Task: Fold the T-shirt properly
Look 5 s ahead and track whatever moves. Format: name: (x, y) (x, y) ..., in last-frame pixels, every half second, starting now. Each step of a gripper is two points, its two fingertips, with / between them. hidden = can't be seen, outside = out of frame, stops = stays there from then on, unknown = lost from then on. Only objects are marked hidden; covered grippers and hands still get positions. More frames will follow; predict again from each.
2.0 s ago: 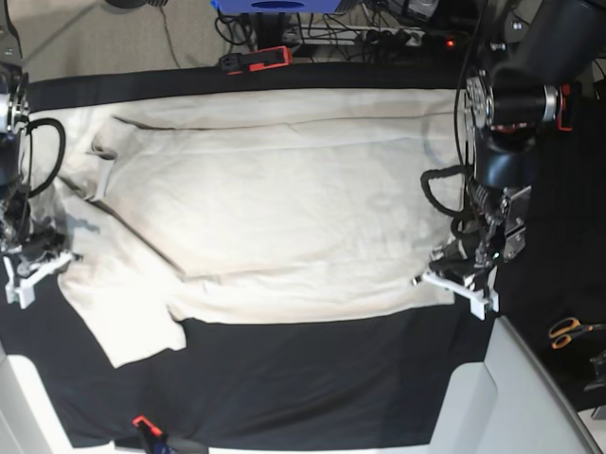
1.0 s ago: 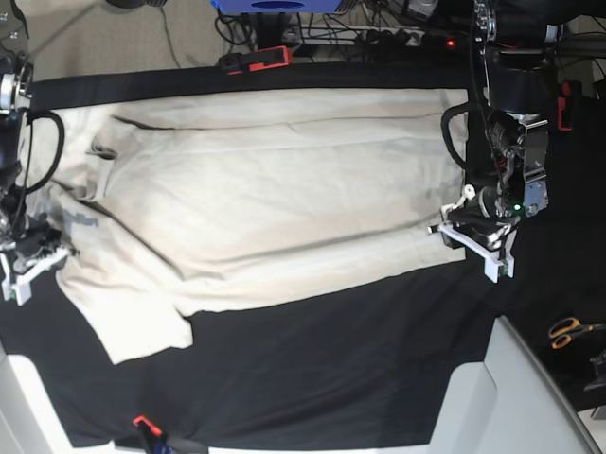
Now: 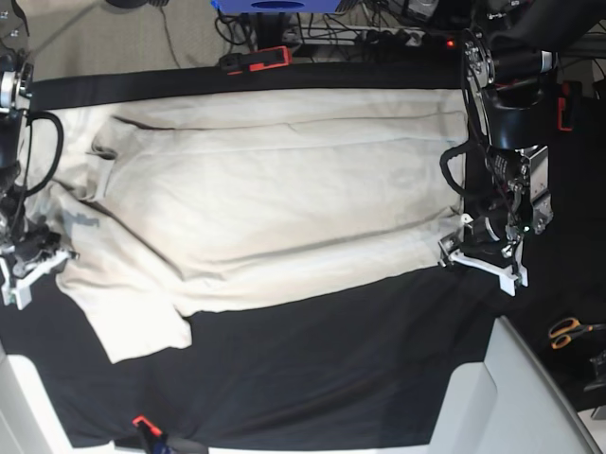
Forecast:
white T-shirt: (237, 203) (237, 203) (237, 203) (237, 203) (237, 203) (240, 210) (242, 215) (243, 218) (242, 218) (240, 212) (236, 200)
robot's left gripper: (477, 249)/(449, 266) (463, 260)/(434, 274) (463, 254)/(434, 268) (450, 257)/(449, 257) (443, 267)/(442, 268) (459, 302)/(457, 302) (476, 319)/(474, 319) (476, 328)/(475, 329) (474, 313)/(472, 314) (473, 305)/(471, 305) (467, 264)/(466, 265)
robot's right gripper: (60, 273)/(59, 273) (60, 279)/(59, 279) (60, 279)/(59, 279) (60, 279)/(59, 279) (60, 281)/(59, 280) (57, 300)/(56, 300) (49, 332)/(48, 331) (67, 343)/(66, 343) (49, 331)/(48, 330) (44, 324)/(43, 324) (48, 303)/(47, 303)

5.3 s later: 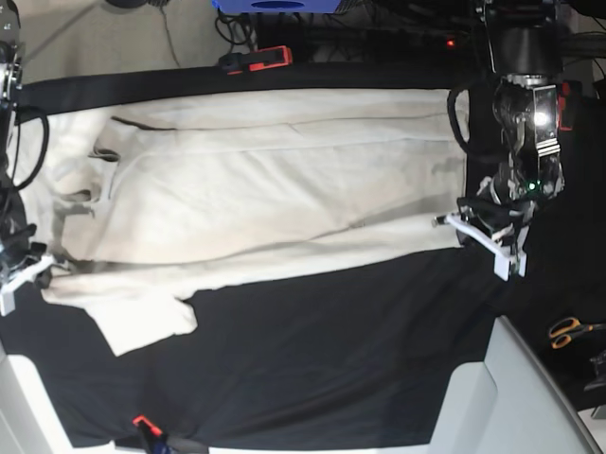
white T-shirt: (235, 193) (235, 181) (235, 178) (235, 176) (235, 174) stops
robot's left gripper: (465, 241)/(464, 242) (475, 224)/(473, 224) (472, 209)/(470, 209) (470, 195)/(468, 195) (470, 191)/(468, 191) (468, 179)/(466, 179) (468, 180)/(466, 180) (468, 180)/(466, 180) (474, 178)/(472, 178) (500, 224)/(460, 223) (456, 219)/(456, 219)
robot's right gripper: (45, 290)/(44, 290) (34, 271)/(33, 271) (37, 241)/(36, 241) (35, 234)/(34, 233) (30, 233)/(30, 233) (28, 234)/(27, 234) (26, 227)/(25, 227) (26, 227)/(25, 227) (29, 228)/(21, 227) (12, 243)/outside (40, 275)/(30, 274)

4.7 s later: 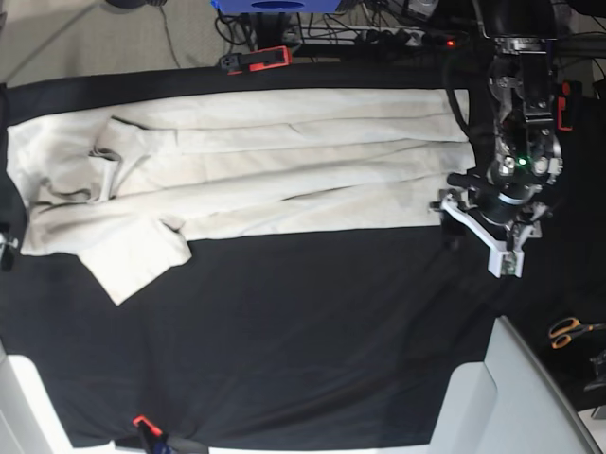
robot's left gripper: (492, 245)/(450, 244) (453, 207)/(453, 207) (451, 215)/(451, 215) (454, 212)/(454, 212) (469, 210)/(469, 210) (493, 201)/(493, 201) (492, 198)/(492, 198) (493, 197)/(493, 197) (494, 199)/(494, 199) (494, 208)/(493, 208) (497, 206)/(496, 206)
robot's right gripper: (8, 271)/outside (43, 265)/(41, 264) (32, 257)/(32, 256) (21, 299)/(21, 299) (93, 322)/(68, 317) (107, 299)/(78, 292) (117, 288)/(93, 283) (113, 289)/(112, 289) (105, 297)/(104, 297) (67, 245)/(67, 245) (58, 188)/(57, 188)

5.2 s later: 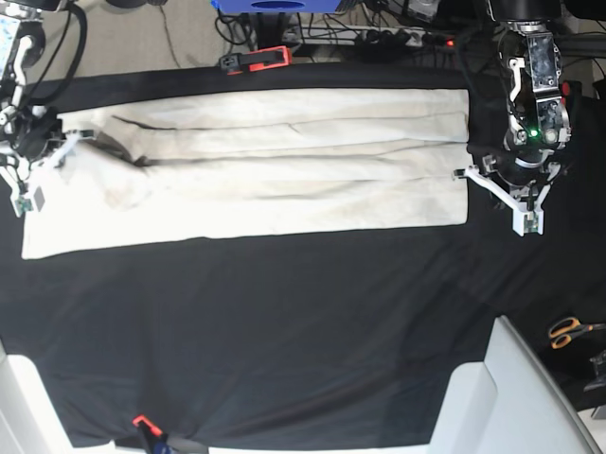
white T-shirt: (241, 167) (241, 167) (241, 167) (241, 167) (241, 167) (241, 167) (241, 167) (240, 167) (228, 167) (214, 168) (195, 169)
robot's left gripper: (496, 206)/(496, 206) (499, 203)/(498, 203) (500, 203)/(500, 203) (508, 193)/(493, 194) (520, 164)/(481, 167) (486, 156)/(452, 162) (450, 166)/(415, 168) (435, 160)/(421, 160) (397, 155)/(395, 155) (386, 173)/(384, 172) (307, 178)/(305, 177)
robot's right gripper: (62, 168)/(61, 168) (71, 180)/(70, 180) (90, 216)/(90, 216) (98, 242)/(60, 253) (72, 192)/(38, 197) (77, 184)/(43, 189) (77, 184)/(44, 190) (77, 184)/(44, 190) (77, 185)/(44, 190) (84, 173)/(52, 178) (84, 173)/(51, 178)

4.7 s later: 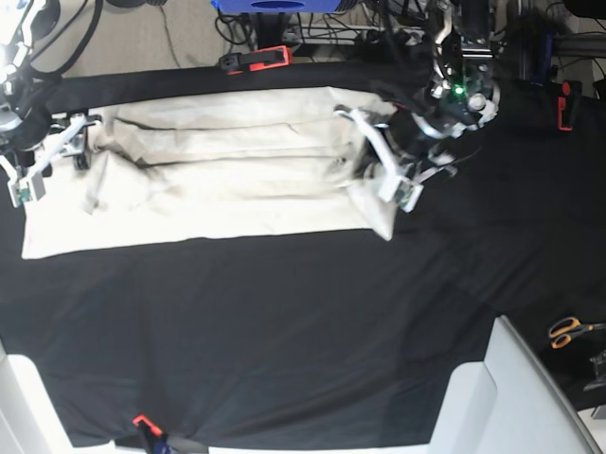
white T-shirt: (208, 168) (187, 170) (180, 170) (176, 170) stops
robot's left gripper: (359, 177)/(357, 176) (276, 181)/(274, 180) (244, 173)/(242, 172) (231, 170)/(230, 168) (222, 176)/(220, 174) (222, 180)/(220, 179) (209, 184)/(190, 168) (187, 212)/(162, 193) (143, 270)/(118, 253) (240, 210)/(239, 210) (258, 192)/(258, 192)
robot's right gripper: (84, 174)/(52, 178) (84, 173)/(51, 178) (81, 175)/(49, 179) (81, 179)/(48, 184) (81, 179)/(48, 184) (81, 179)/(48, 184) (81, 179)/(49, 184) (81, 180)/(48, 185) (81, 181)/(49, 186) (81, 188)/(48, 192) (80, 187)/(48, 192)

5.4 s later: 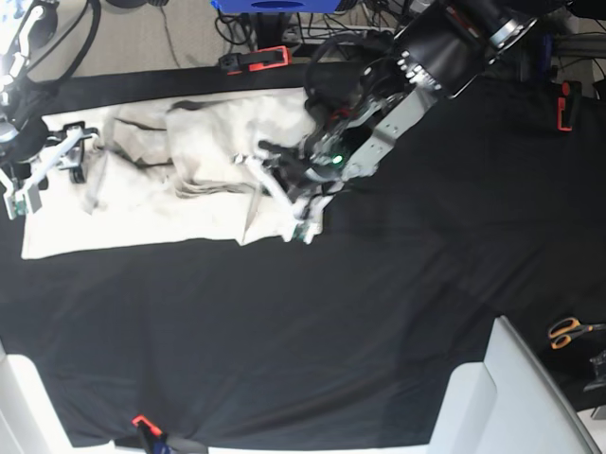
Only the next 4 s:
robot's left gripper: (263, 190)/(263, 190) (209, 225)/(209, 225) (188, 276)/(188, 276) (175, 180)/(175, 180) (191, 160)/(191, 160) (195, 131)/(195, 131) (194, 116)/(193, 116) (157, 130)/(156, 130) (236, 187)/(236, 187)
robot's right gripper: (81, 187)/(48, 192) (80, 187)/(48, 192) (79, 192)/(46, 196) (77, 191)/(45, 195) (77, 190)/(45, 195) (77, 199)/(44, 202) (76, 204)/(44, 208) (76, 206)/(44, 209) (74, 209)/(42, 212)

